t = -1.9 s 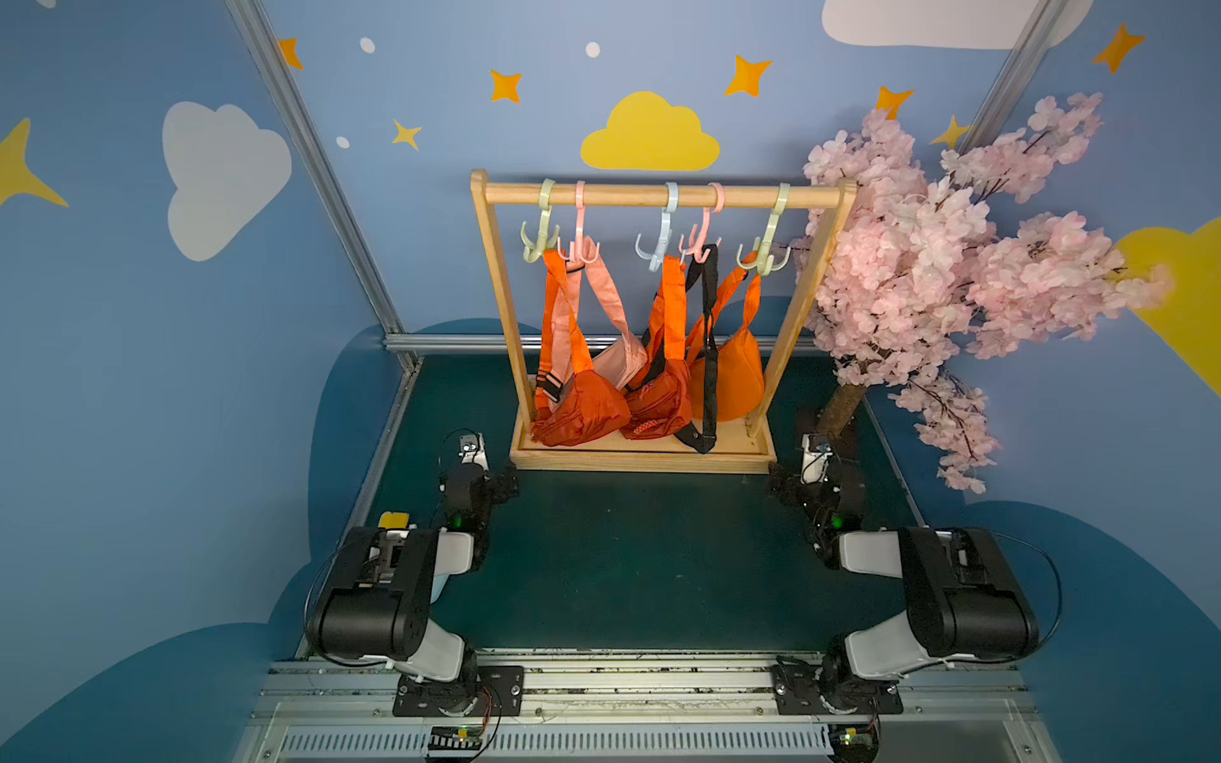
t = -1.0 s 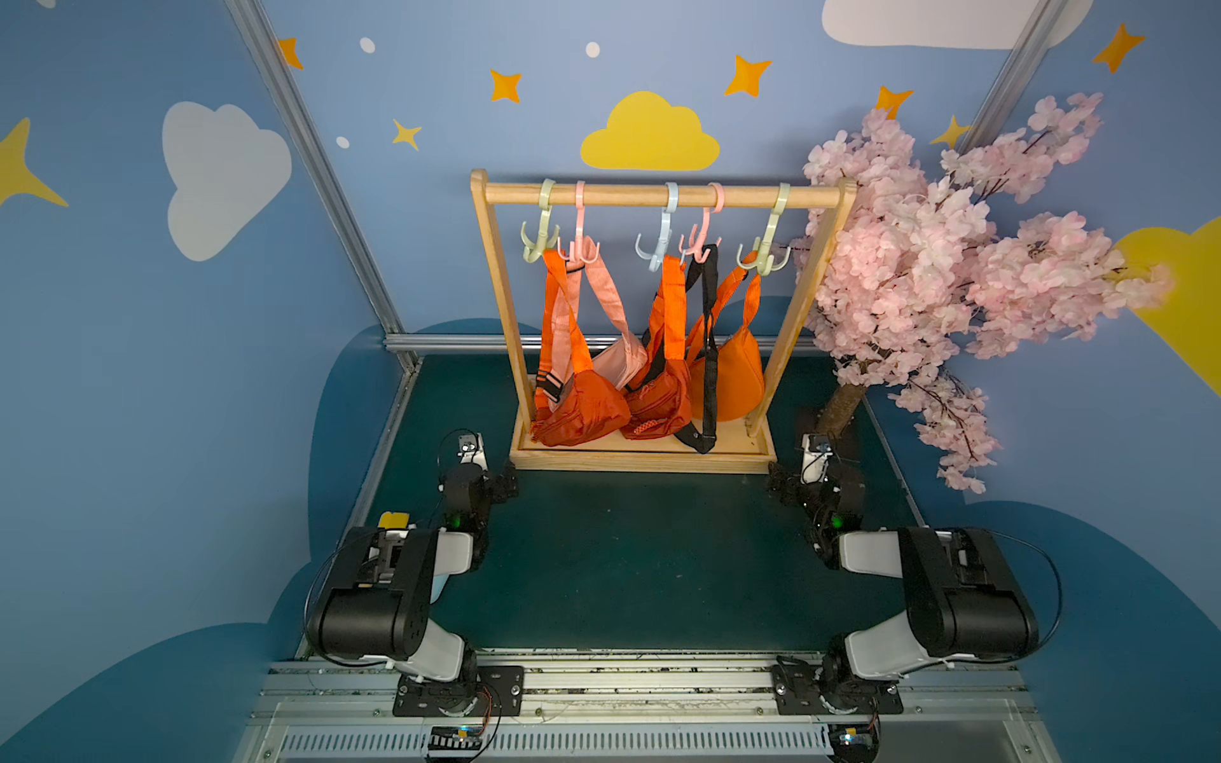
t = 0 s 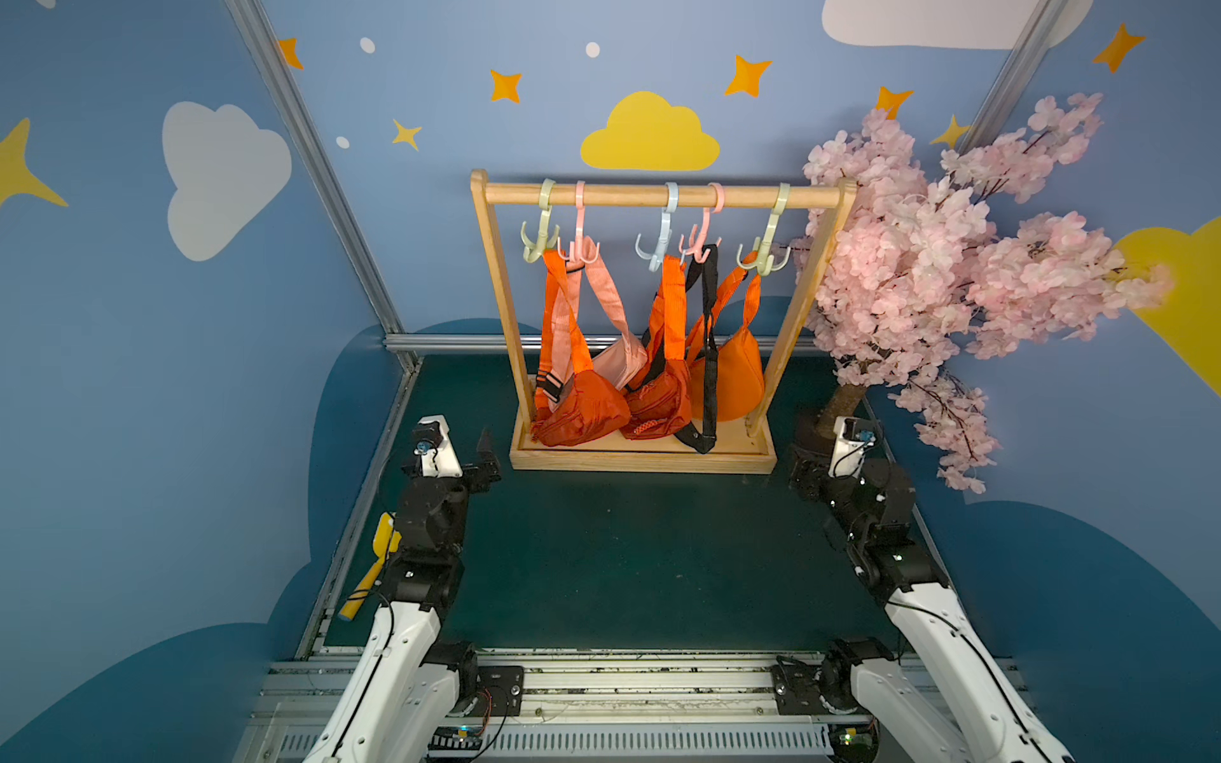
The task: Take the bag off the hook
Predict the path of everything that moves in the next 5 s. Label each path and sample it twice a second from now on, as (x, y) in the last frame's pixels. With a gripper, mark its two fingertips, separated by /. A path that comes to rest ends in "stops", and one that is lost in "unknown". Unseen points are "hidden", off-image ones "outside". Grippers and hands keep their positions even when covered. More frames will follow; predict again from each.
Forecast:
orange waist bag: (576, 387) (576, 387) (576, 387) (576, 387) (576, 387) (579, 384) (594, 372) (603, 367) (601, 371) (605, 386) (574, 437)
robot's left gripper: (437, 436)/(489, 431) (463, 398)/(512, 403) (501, 361)/(540, 368) (519, 327)/(552, 333) (518, 322)/(550, 327) (517, 317)/(549, 323) (517, 316)/(548, 320) (538, 317)/(565, 325) (559, 332)/(569, 336) (542, 333)/(543, 333) (498, 345)/(499, 345)
robot's right gripper: (792, 447)/(830, 450) (766, 440)/(797, 433) (689, 411)/(710, 392) (585, 365)/(602, 348) (556, 344)/(576, 332) (568, 328)/(569, 328) (590, 284)/(590, 284) (594, 261)/(594, 261) (585, 269)/(585, 269) (596, 296)/(596, 296) (588, 383)/(588, 383)

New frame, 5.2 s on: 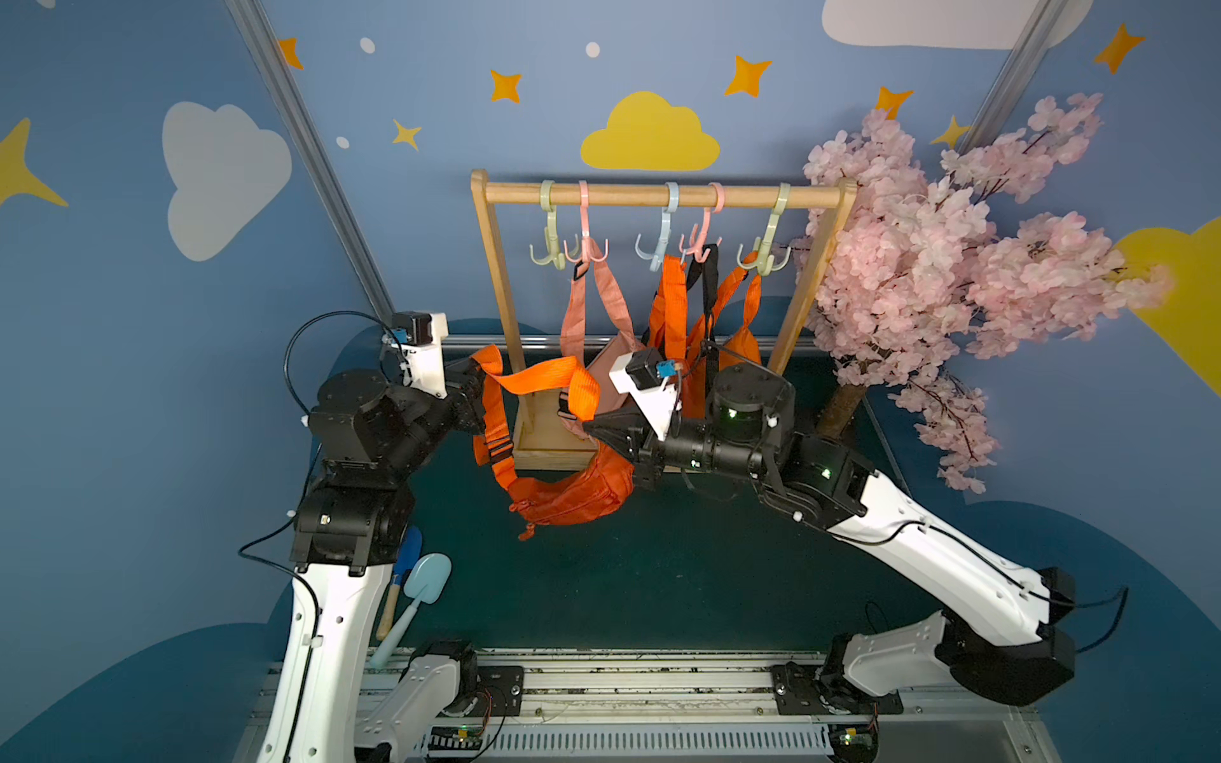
orange waist bag: (557, 460) (535, 492) (513, 523) (503, 535) (502, 532) (510, 533) (513, 531) stops
robot's left gripper: (486, 358)/(488, 358) (420, 399)/(422, 399) (393, 414)/(396, 413) (428, 415)/(430, 414) (453, 426)/(454, 425) (482, 437)/(484, 436) (496, 427)/(498, 427) (502, 420)/(506, 420) (479, 412)/(513, 410) (469, 409)/(509, 406) (479, 406)/(516, 407)
robot's right gripper: (583, 428)/(584, 428) (561, 523)/(561, 523) (552, 548)/(552, 547) (556, 512)/(556, 511) (556, 515)/(557, 515) (569, 540)/(570, 540) (569, 541)/(570, 540) (566, 555)/(566, 554) (563, 556)/(580, 551) (567, 538)/(588, 527) (568, 517)/(589, 503)

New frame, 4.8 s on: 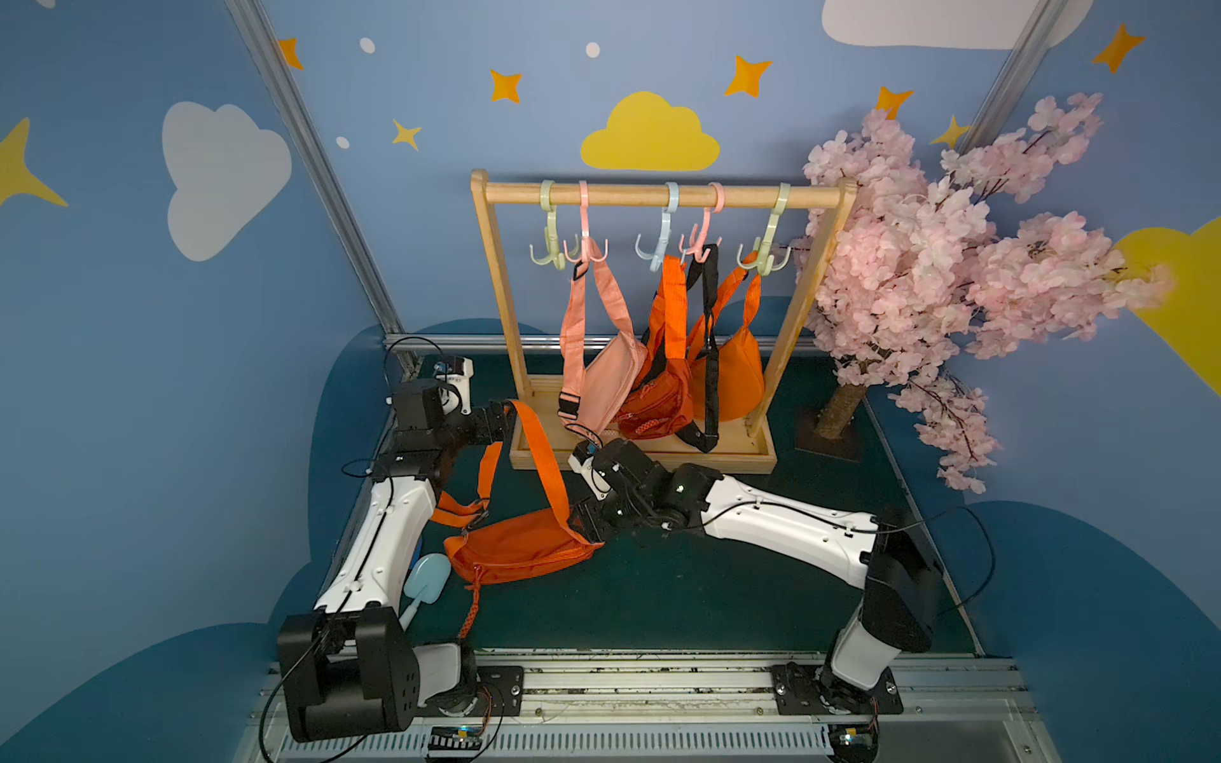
robot's left gripper: (475, 407)/(514, 406) (478, 416)/(518, 417) (476, 455)/(516, 447) (503, 428)/(539, 428) (539, 383)/(573, 392) (551, 345)/(584, 356) (555, 326)/(585, 337) (555, 322)/(580, 331) stops
robot's right gripper: (569, 525)/(590, 512) (563, 503)/(584, 488) (556, 460)/(576, 443) (583, 427)/(608, 405) (606, 397)/(633, 373) (604, 366)/(630, 342) (602, 343)/(627, 320) (597, 327)/(620, 309) (600, 313)/(619, 300) stops

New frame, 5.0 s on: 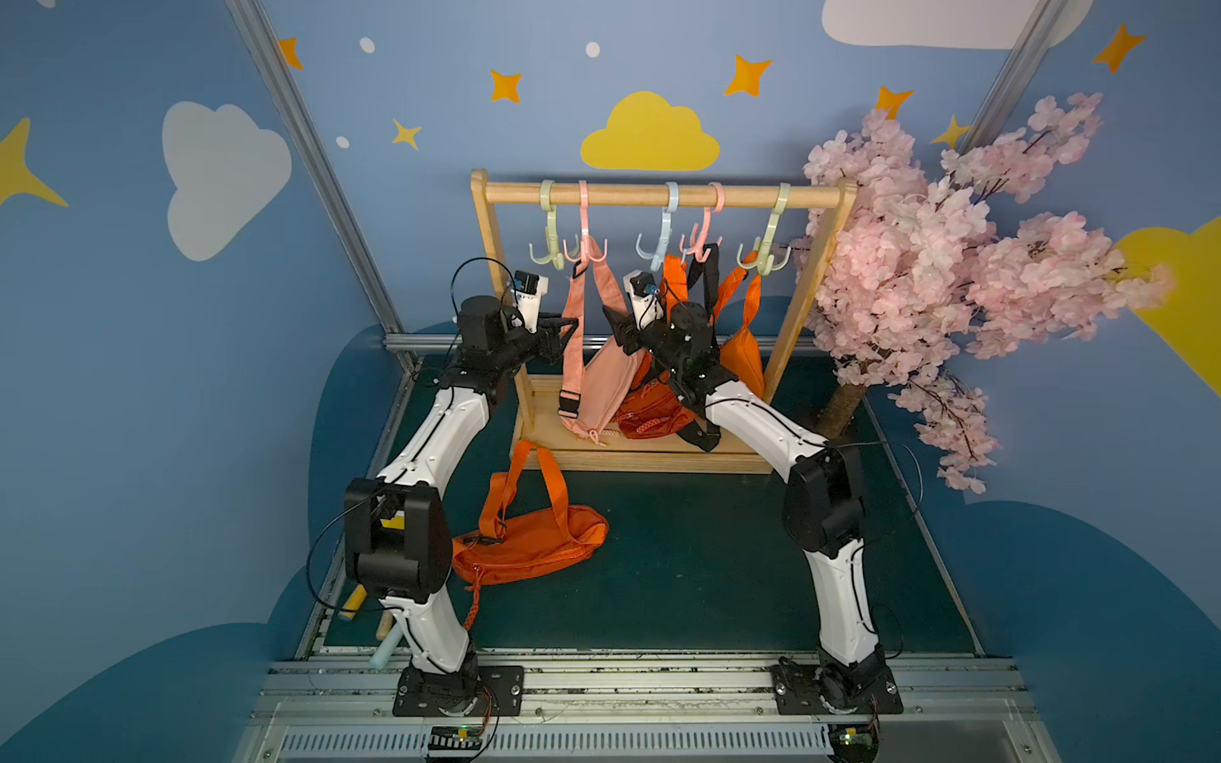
pink waist bag: (603, 361) (597, 354) (592, 344) (593, 339) (598, 344) (605, 356) (614, 374) (622, 402) (627, 420) (612, 425) (585, 433)
robot's left gripper: (561, 317)/(577, 323) (568, 315)/(569, 315) (565, 298)/(566, 298) (568, 289)/(569, 289) (572, 293)/(573, 293) (576, 311)/(577, 311) (571, 339)/(571, 339) (569, 357)/(570, 357) (571, 374)/(572, 374) (567, 361)/(569, 361) (534, 368)/(535, 368)
robot's right gripper: (605, 306)/(627, 294) (611, 298)/(611, 297) (610, 289)/(610, 288) (618, 282)/(619, 282) (625, 294)/(626, 294) (633, 305)/(633, 305) (649, 326)/(649, 326) (663, 363)/(664, 362) (672, 387)/(672, 387) (654, 405)/(654, 405) (623, 429)/(623, 429)

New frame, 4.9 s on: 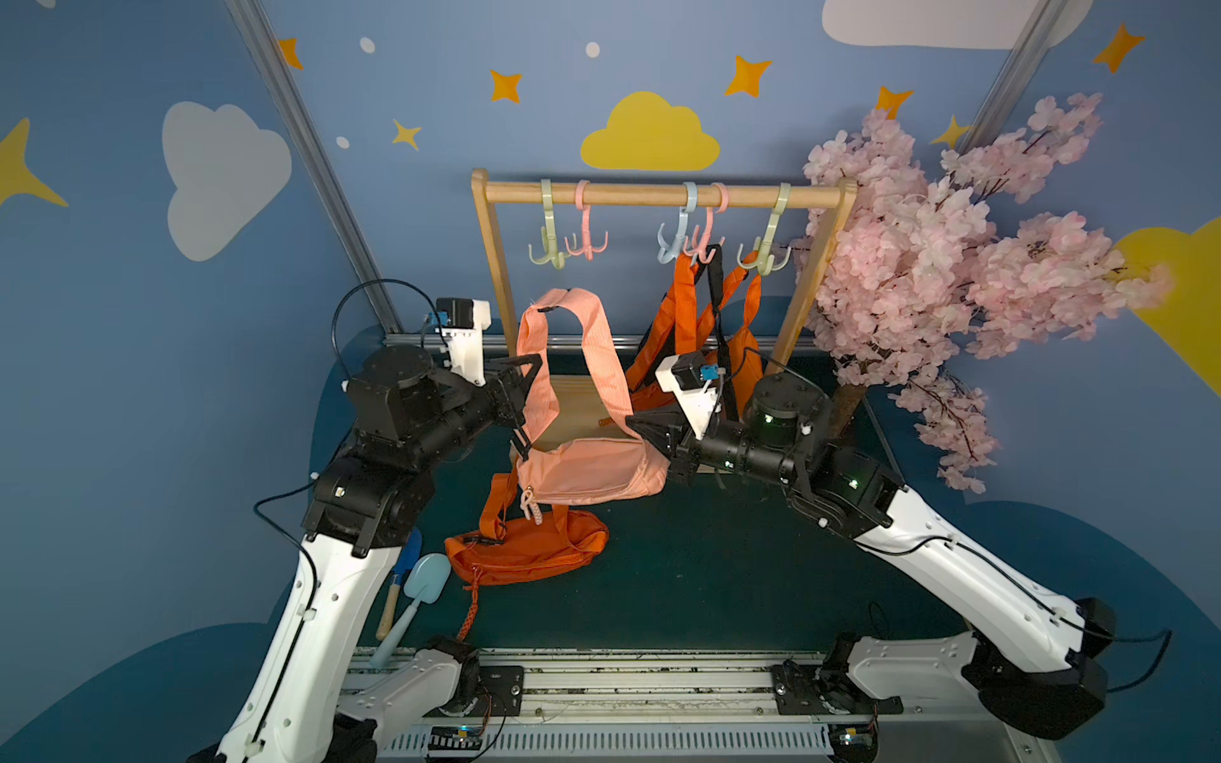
pink waist bag: (586, 423) (578, 494) (576, 510) (574, 526) (571, 541) (570, 543) (570, 544) (571, 545) stops
robot's left gripper: (539, 361)/(541, 361) (533, 431)/(535, 431) (535, 478)/(538, 478) (540, 517)/(545, 515) (534, 534)/(547, 528) (519, 533)/(552, 515) (520, 500)/(552, 487) (541, 520)/(571, 508) (533, 547)/(562, 531) (522, 540)/(551, 522) (515, 524)/(543, 509)
robot's right gripper: (626, 422)/(626, 421) (626, 492)/(627, 491) (633, 522)/(634, 521) (634, 549)/(634, 549) (634, 556)/(635, 556) (632, 561)/(644, 552) (621, 546)/(633, 533) (604, 564)/(614, 553) (603, 578)/(613, 567) (601, 579)/(613, 566) (596, 561)/(609, 546)

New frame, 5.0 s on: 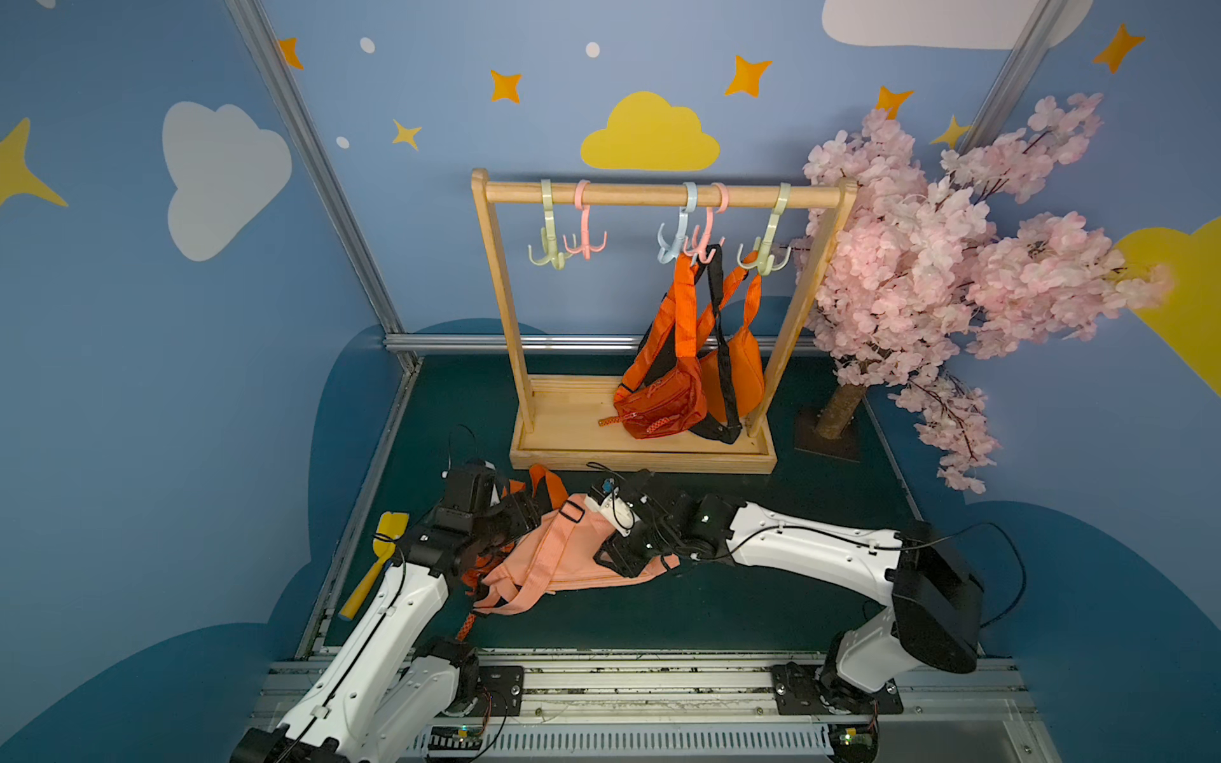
robot's left gripper: (515, 525)/(543, 509) (505, 483)/(535, 473) (519, 440)/(549, 433) (569, 378)/(598, 378) (616, 340)/(642, 346) (634, 336)/(657, 342) (636, 326)/(659, 328) (639, 321)/(662, 325) (643, 329)/(665, 333) (643, 332)/(666, 339) (656, 312)/(678, 322)
robot's right gripper: (596, 561)/(609, 546) (603, 522)/(617, 505) (635, 463)/(650, 448) (670, 398)/(687, 387) (688, 358)/(706, 348) (680, 340)/(700, 331) (669, 341)/(687, 333) (667, 339)/(683, 333) (676, 343)/(678, 342) (684, 334)/(698, 327) (677, 334)/(690, 328)

